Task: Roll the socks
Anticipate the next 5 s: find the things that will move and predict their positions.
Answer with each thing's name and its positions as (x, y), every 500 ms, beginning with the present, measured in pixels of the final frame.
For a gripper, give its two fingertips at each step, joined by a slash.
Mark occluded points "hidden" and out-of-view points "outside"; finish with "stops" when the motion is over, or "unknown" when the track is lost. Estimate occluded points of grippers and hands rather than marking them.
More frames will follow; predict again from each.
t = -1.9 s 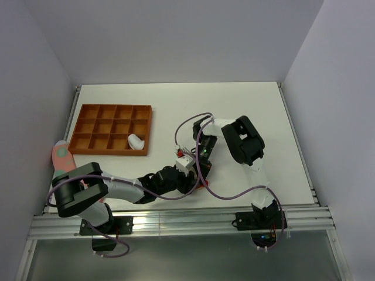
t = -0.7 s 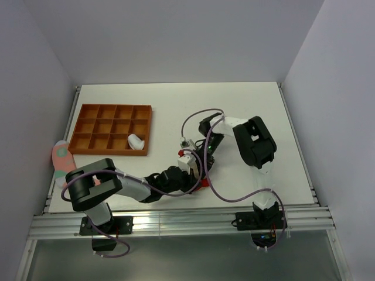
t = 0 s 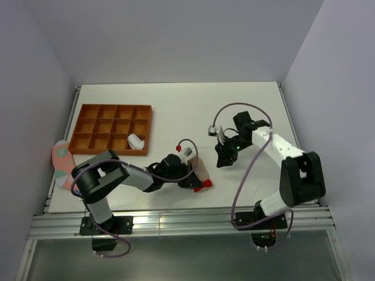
beige sock with red trim: (200, 175) (200, 181) (200, 181) (199, 181) (198, 181) (197, 181) (201, 182) (203, 183) stops
robot's left gripper: (202, 186)/(202, 186) (200, 193)/(200, 193) (197, 194)/(197, 194) (197, 193)/(197, 193) (197, 194)/(197, 194) (196, 191)/(197, 190) (195, 187)/(198, 185) (194, 177)/(198, 178) (199, 184)/(204, 188) (205, 184)/(209, 188) (210, 187)/(212, 189)
robot's right gripper: (217, 166)/(218, 162) (212, 185)/(211, 176) (207, 198)/(204, 189) (204, 201)/(201, 192) (202, 197)/(201, 192) (203, 193)/(202, 191) (207, 192)/(207, 190) (211, 192)/(211, 191) stops

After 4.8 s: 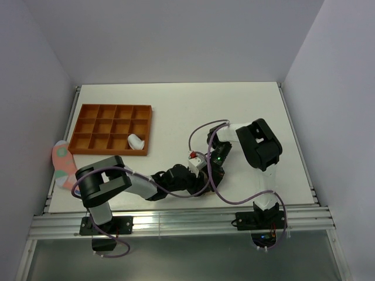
beige sock with red trim: (204, 183) (209, 182) (218, 185) (224, 184) (228, 186) (224, 181) (218, 173) (212, 174) (206, 183) (204, 185) (203, 185)
robot's left gripper: (208, 186)/(210, 189) (214, 187)/(214, 187) (220, 187)/(220, 187) (224, 186)/(224, 186) (227, 190)/(227, 190) (226, 188)/(226, 188) (213, 175)/(213, 175) (211, 178)/(211, 178) (206, 188)/(206, 188) (204, 192)/(204, 192) (204, 191)/(204, 191)
robot's right gripper: (212, 190)/(212, 189) (216, 189)/(219, 183) (218, 179)/(224, 167) (226, 172)/(234, 160) (234, 155)/(243, 146) (235, 147)/(244, 140) (230, 161)/(236, 149) (224, 187)/(223, 174) (218, 187)/(216, 177) (213, 195)/(210, 185) (210, 199)/(207, 190)

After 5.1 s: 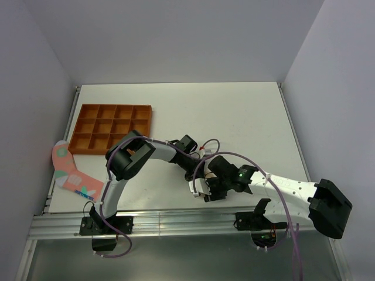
robot's left gripper: (204, 192)/(204, 192) (202, 192)/(202, 192) (203, 187)/(203, 187) (202, 182)/(204, 182) (186, 177)/(190, 177) (191, 177)/(197, 180) (203, 179)/(208, 184) (203, 179)/(208, 184) (207, 180)/(209, 182) (206, 181)/(208, 183) (208, 184)/(210, 185)
robot's right gripper: (210, 198)/(207, 189) (208, 195)/(207, 190) (210, 191)/(209, 187) (210, 186)/(209, 183) (211, 187)/(210, 185) (210, 183)/(209, 182) (210, 183)/(210, 181) (209, 183)/(210, 181) (210, 182)/(211, 179) (208, 179)/(210, 171) (216, 172)/(220, 162)

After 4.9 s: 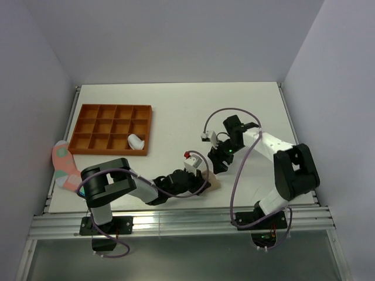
beige sock with red trim: (210, 181) (210, 182) (210, 184) (210, 185) (208, 186) (201, 187) (199, 186) (200, 185) (202, 184) stops
robot's left gripper: (208, 184)/(210, 185) (209, 185)/(210, 185) (208, 185)/(209, 185) (208, 185)/(209, 185) (207, 186)/(208, 186) (202, 186)/(203, 186) (185, 184)/(186, 184) (185, 179)/(187, 180) (193, 178)/(197, 181) (196, 179)/(199, 182) (201, 180)/(201, 180)
robot's right gripper: (214, 172)/(218, 163) (222, 177)/(224, 163) (220, 195)/(217, 178) (217, 195)/(214, 181) (214, 193)/(212, 183) (209, 192)/(207, 186) (207, 190)/(205, 186) (207, 188)/(206, 185) (207, 187)/(207, 184) stops

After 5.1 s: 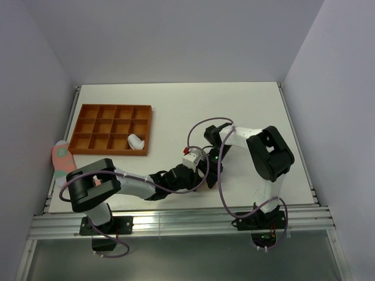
beige sock with red trim: (203, 183) (204, 183) (206, 183) (206, 183) (205, 183) (202, 179) (200, 178) (199, 178) (198, 177) (197, 176) (196, 173)
robot's left gripper: (202, 180)/(202, 180) (205, 180)/(205, 180) (203, 180)/(203, 180) (203, 180)/(203, 180) (191, 184)/(194, 184) (191, 190)/(198, 187) (193, 184)/(197, 179) (193, 180)/(196, 174) (193, 178)/(196, 172) (192, 174)/(193, 169) (192, 173)/(194, 169)
robot's right gripper: (209, 187)/(210, 183) (210, 187)/(212, 181) (210, 184)/(212, 179) (210, 182)/(211, 181) (207, 182)/(209, 181) (202, 180)/(204, 179) (200, 179)/(201, 179) (198, 178)/(200, 178) stops

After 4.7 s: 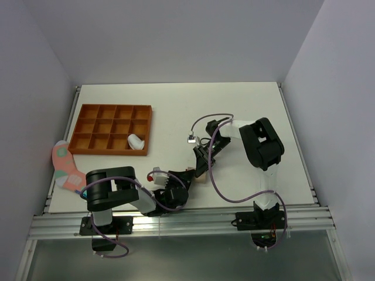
beige sock with red trim: (196, 175) (195, 171) (181, 154) (147, 129) (127, 124) (122, 134) (119, 140) (118, 141) (118, 142) (114, 143) (118, 142)
robot's left gripper: (192, 173)/(194, 169) (192, 170)/(194, 167) (185, 161)/(187, 158) (129, 120)/(132, 117) (119, 125)/(122, 122) (119, 135)/(122, 132) (115, 140)/(118, 136) (114, 140)/(118, 137) (114, 141)/(118, 138) (110, 144)/(115, 142) (115, 142)/(121, 139)
robot's right gripper: (196, 177)/(197, 177) (197, 175)/(200, 173) (208, 162)/(216, 157) (225, 140)/(235, 132) (227, 139)/(237, 130) (228, 144)/(237, 135) stops

